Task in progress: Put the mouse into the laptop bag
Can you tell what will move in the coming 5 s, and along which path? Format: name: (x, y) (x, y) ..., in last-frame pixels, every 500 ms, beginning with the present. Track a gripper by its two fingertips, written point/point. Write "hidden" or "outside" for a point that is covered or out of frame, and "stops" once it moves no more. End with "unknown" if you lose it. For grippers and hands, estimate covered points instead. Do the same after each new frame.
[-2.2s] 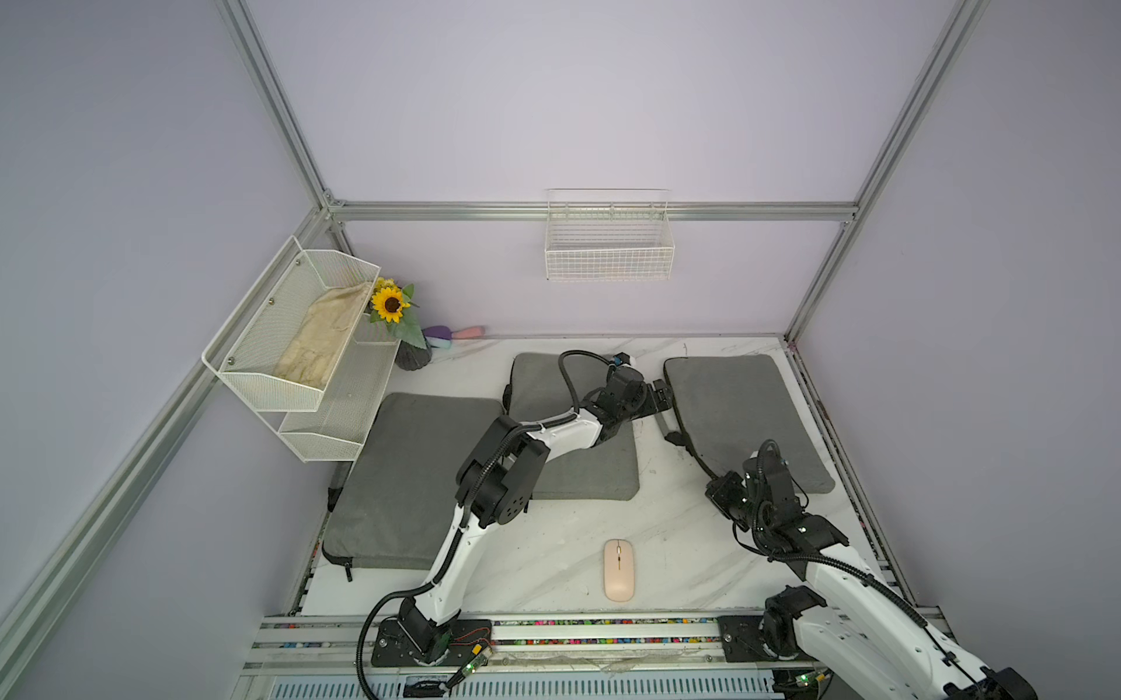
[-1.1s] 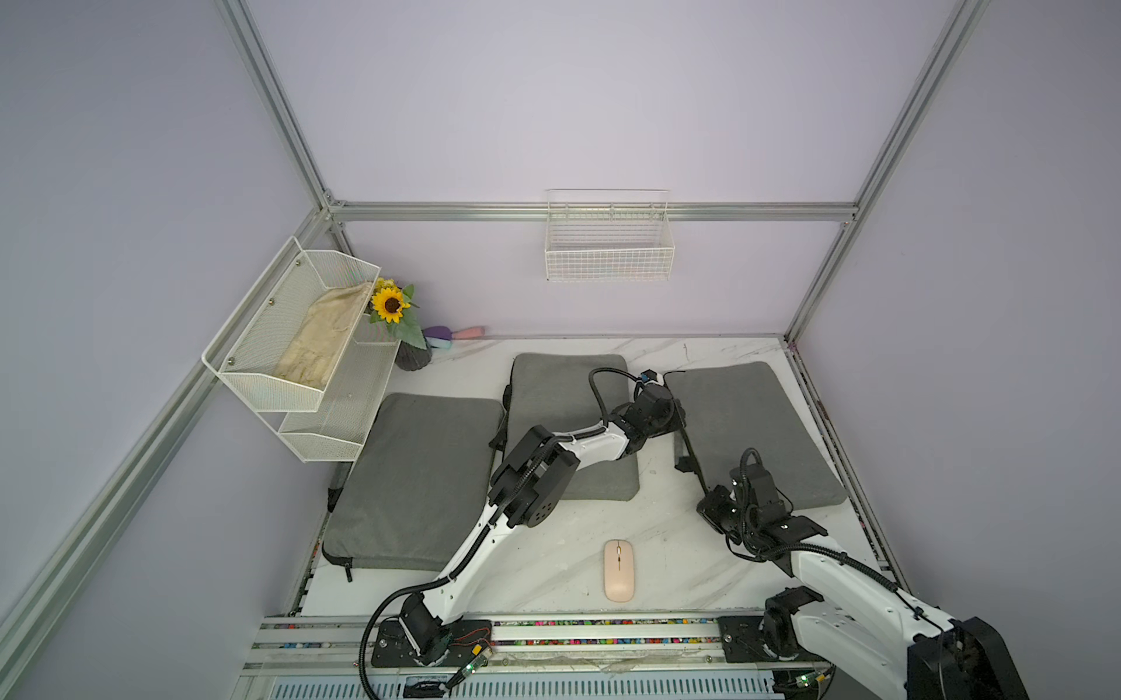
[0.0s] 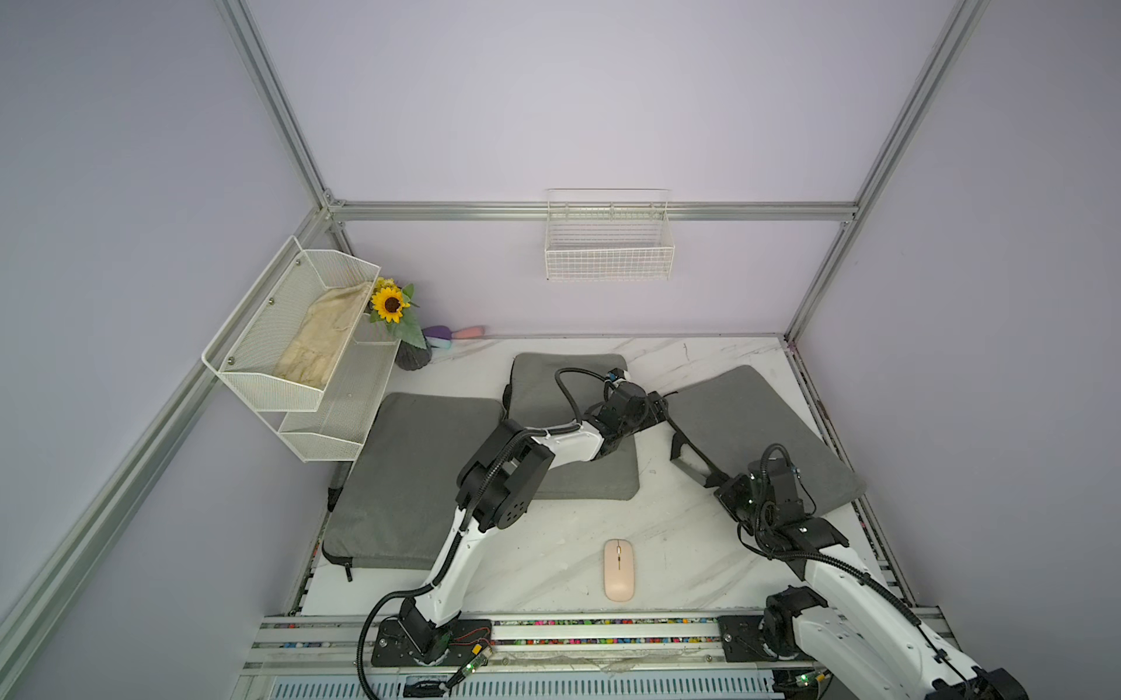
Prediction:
grey laptop bag with black handle: (760, 444) (760, 444) (757, 448) (771, 481) (765, 485) (764, 485) (760, 477) (750, 453) (739, 429) (736, 420) (744, 435)
robot's left gripper: (641, 415)/(668, 403) (663, 402)/(689, 391) (671, 406)/(672, 405) (674, 434)/(675, 434) (662, 452)/(680, 446) (652, 407)/(681, 401) (686, 414)/(707, 413) (685, 414)/(685, 414) (663, 422)/(663, 422) stops
robot's right gripper: (724, 487)/(725, 487) (722, 489)/(722, 490) (692, 495)/(693, 496) (679, 477)/(680, 477) (679, 478)/(679, 478) (687, 484)/(687, 484) (687, 486)/(687, 486) (699, 491)/(700, 491) (724, 474)/(724, 474) (690, 482)/(690, 482) (676, 492)/(676, 493)

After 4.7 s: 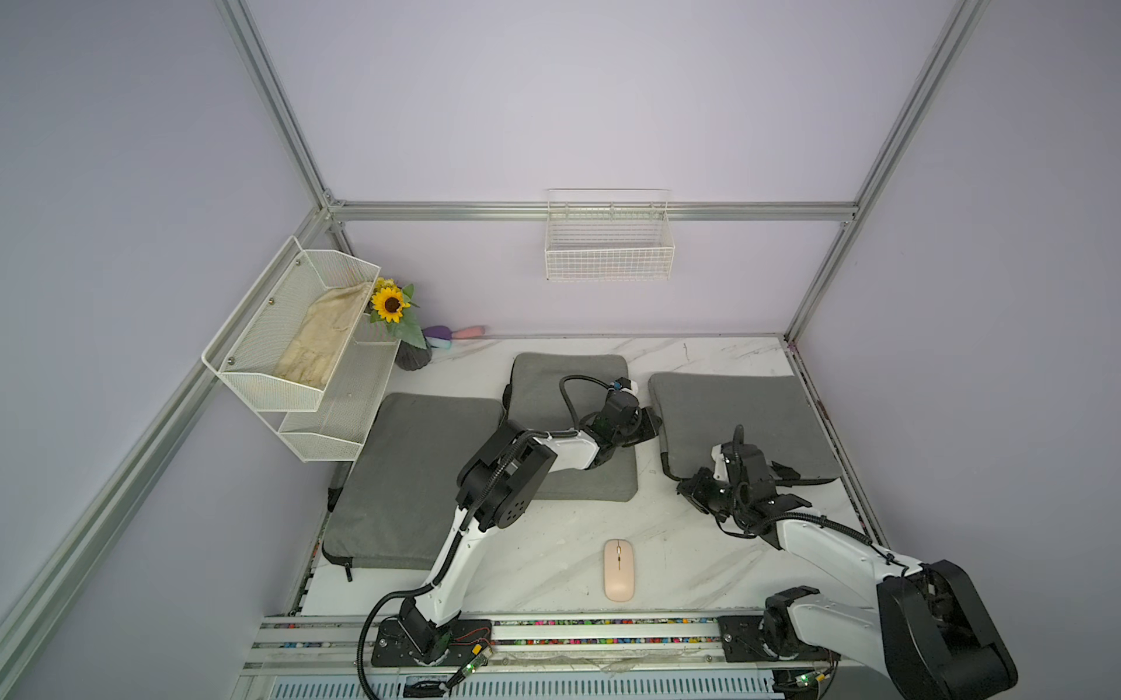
robot's left gripper: (663, 422)/(664, 422) (661, 436)/(662, 436) (659, 463)/(686, 458) (660, 453)/(689, 446) (679, 439)/(681, 439) (680, 441)/(682, 441) (672, 451)/(674, 450) (666, 457)/(668, 457) (648, 451)/(674, 442) (590, 444)/(624, 433) (490, 459)/(524, 440)
robot's right gripper: (679, 486)/(679, 486) (681, 496)/(681, 496) (687, 498)/(687, 498) (691, 498)/(691, 499) (685, 500)/(685, 500) (665, 491)/(666, 491) (661, 486)/(662, 486) (666, 482)/(666, 482) (660, 470)/(683, 487) (623, 500)/(653, 505) (578, 576)/(621, 570)

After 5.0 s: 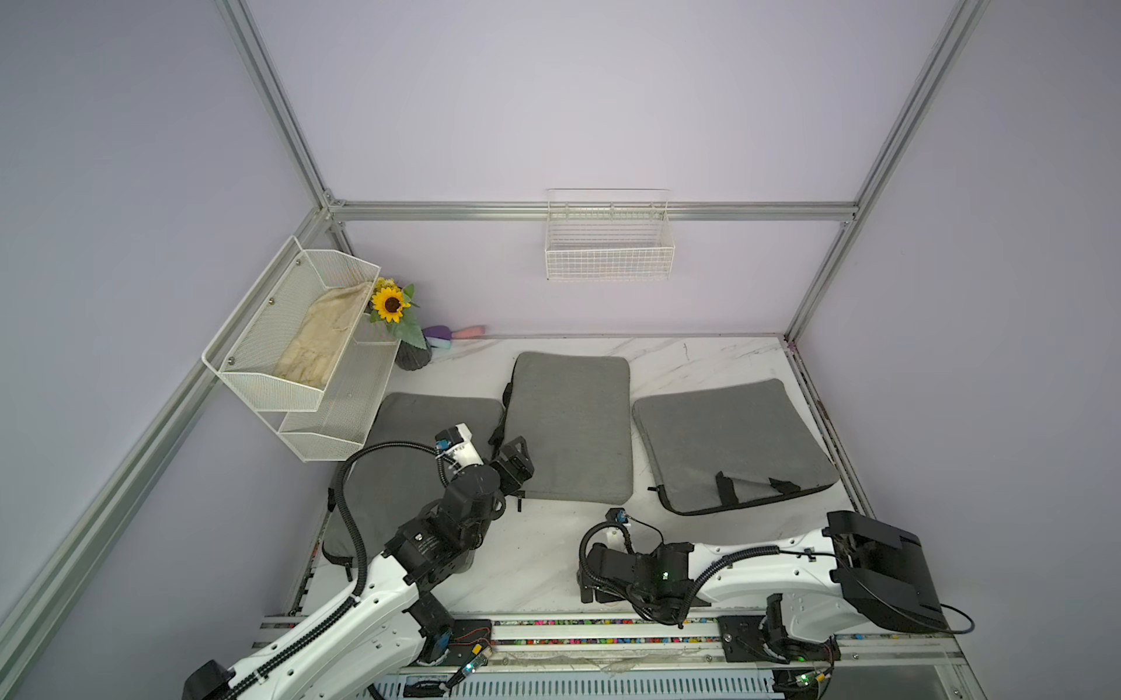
pink computer mouse: hidden hidden (597, 576) hidden (720, 427) (802, 402) (814, 430) (825, 457) (822, 468) (816, 471) (806, 477)
robot's left gripper: (490, 459)/(524, 440) (477, 471)/(512, 453) (487, 474)/(522, 458) (501, 475)/(536, 463) (596, 457)/(632, 464) (707, 456)/(736, 484) (738, 469)/(748, 482) (741, 464)/(741, 465) (748, 416)/(749, 417) (734, 386)/(735, 387) (735, 386)/(736, 386)
robot's right gripper: (578, 576)/(621, 570) (572, 591)/(611, 581) (582, 587)/(614, 582) (601, 550)/(629, 552) (707, 434)/(728, 449) (792, 404)/(813, 426) (832, 432)/(847, 454) (821, 452)/(833, 474) (818, 467)/(828, 489) (815, 463)/(824, 485) (799, 472)/(805, 494)

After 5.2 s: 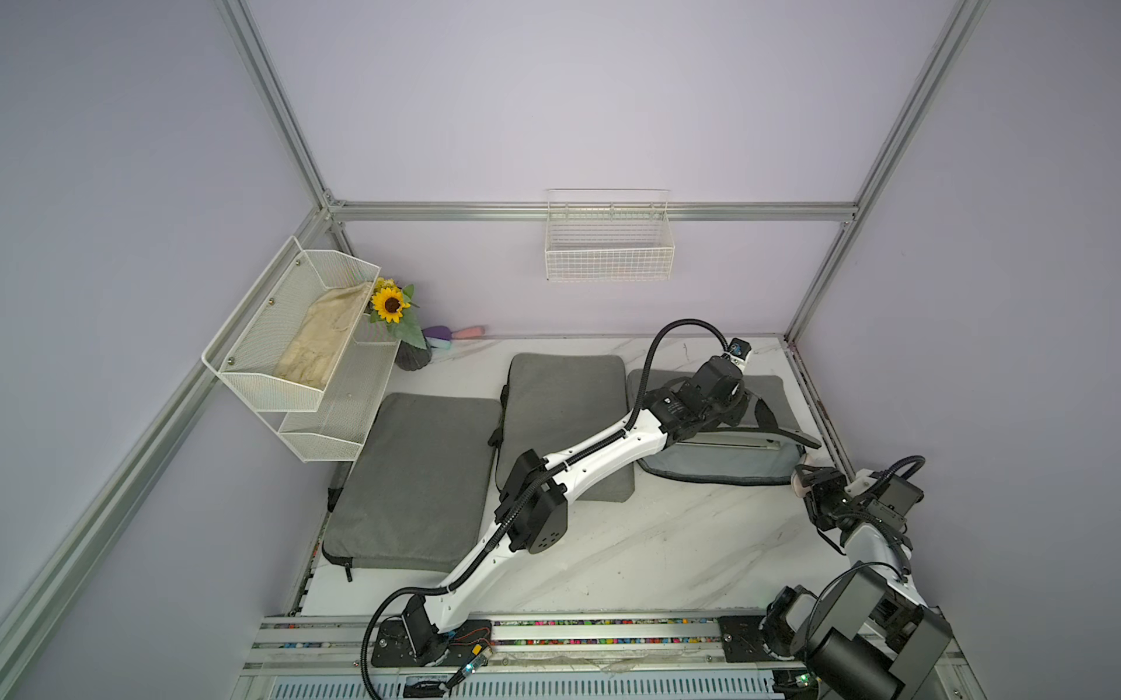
pink computer mouse: (804, 476) (788, 464) (783, 463) (777, 462) (776, 462) (776, 464) hidden hidden hidden hidden hidden
robot's left gripper: (739, 387)/(740, 388) (754, 403)/(754, 403) (756, 405)/(757, 405) (757, 405)/(758, 406) (751, 405)/(753, 406) (703, 388)/(743, 402) (576, 454)/(614, 457) (546, 448)/(583, 446) stops
robot's right gripper: (800, 468)/(806, 490) (783, 457)/(791, 477) (788, 457)/(796, 478) (785, 445)/(796, 473) (800, 444)/(808, 466) (805, 417)/(823, 442) (758, 457)/(771, 482) (774, 449)/(791, 478) (763, 449)/(779, 478) (743, 444)/(753, 460) (748, 443)/(754, 454)

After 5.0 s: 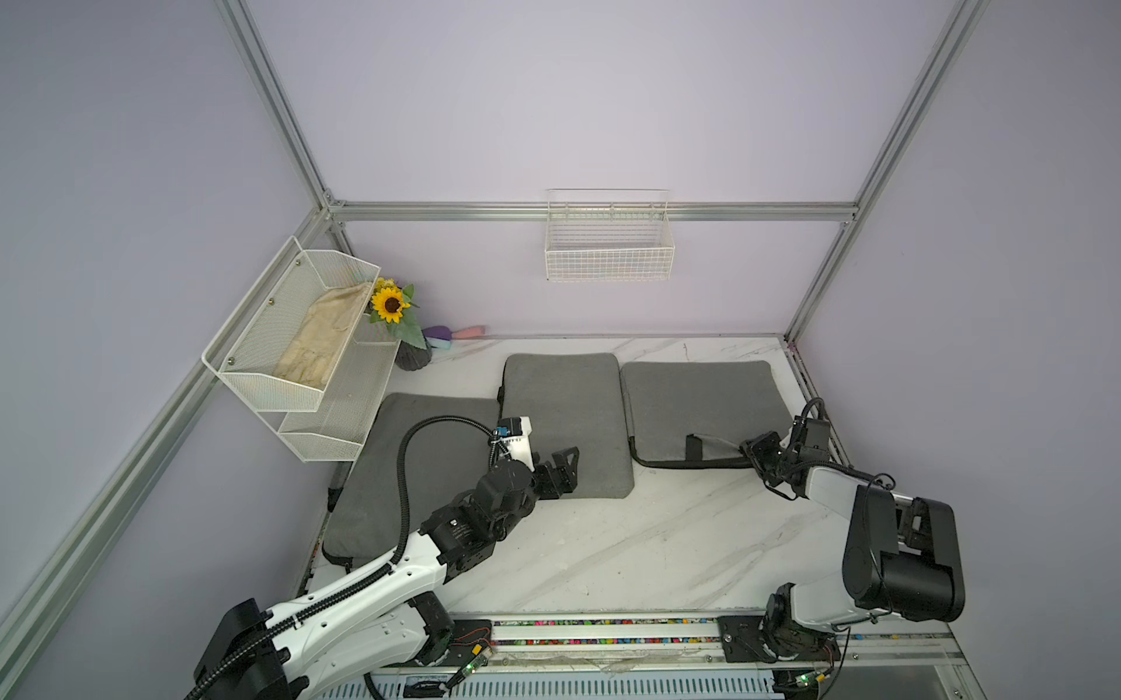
grey laptop bag with black handle: (708, 415) (716, 415) (717, 413) (719, 414) (722, 413) (725, 411) stops
robot's right gripper: (748, 443)/(754, 454) (777, 426)/(786, 444) (745, 412)/(764, 439) (699, 450)/(719, 477) (715, 454)/(717, 457) (738, 438)/(756, 459) (655, 474)/(676, 487) (663, 464)/(680, 477) (669, 459)/(686, 473) (670, 454)/(682, 463) (677, 461)/(678, 461)

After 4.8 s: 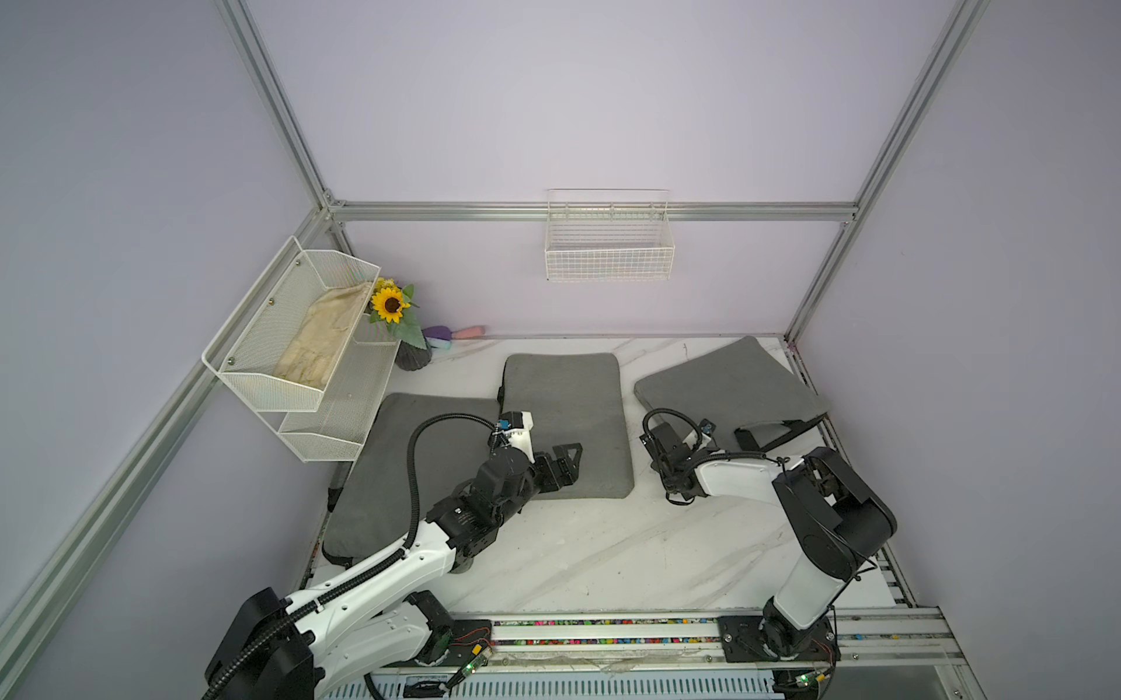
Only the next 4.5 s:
robot's left gripper: (546, 454)/(580, 447) (560, 463)/(592, 454) (604, 459)/(631, 447) (643, 443)/(662, 430) (666, 428)/(668, 427) (661, 415)/(663, 414) (625, 410)/(646, 398) (639, 438)/(662, 425) (635, 458)/(660, 441) (650, 465)/(659, 457)
robot's right gripper: (678, 461)/(679, 462) (666, 462)/(666, 462) (647, 462)/(647, 463) (647, 464)/(648, 464) (656, 466)/(657, 466) (655, 464)/(656, 464) (631, 469)/(631, 470) (647, 454)/(647, 454) (650, 461)/(650, 461) (646, 470)/(646, 470)

